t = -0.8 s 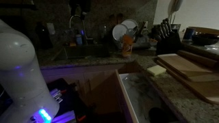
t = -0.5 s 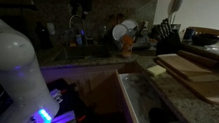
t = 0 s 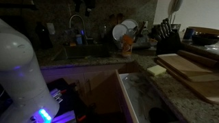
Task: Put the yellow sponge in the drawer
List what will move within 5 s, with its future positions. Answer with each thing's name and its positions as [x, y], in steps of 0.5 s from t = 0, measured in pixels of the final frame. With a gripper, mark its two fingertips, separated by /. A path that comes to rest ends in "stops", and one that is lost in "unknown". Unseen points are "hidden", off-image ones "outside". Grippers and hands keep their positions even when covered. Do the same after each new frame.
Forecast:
gripper: [88, 16]/[78, 12] [111, 19]/[101, 14] [142, 26]/[127, 26] [152, 27]/[136, 28] [160, 51]/[144, 49] [149, 58]/[137, 51] [156, 57]/[143, 52] [158, 68]/[146, 62] [156, 70]/[145, 64] [158, 76]/[147, 69] [155, 74]/[149, 70]

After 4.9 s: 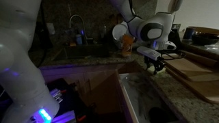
yellow sponge: [156, 69] [153, 71] [152, 71] [152, 71] [152, 71] [152, 71] [152, 71] [152, 71] [151, 71] [152, 74] [147, 77]
gripper: [155, 74]/[148, 70] [147, 70]/[145, 69] [136, 61]/[135, 60] [143, 66]/[137, 62] [152, 66]/[142, 61] [155, 69]/[146, 63] [160, 74]/[150, 69] [156, 74]/[149, 69] [155, 73]/[151, 70] [156, 75]/[155, 73] [151, 79]/[150, 78]

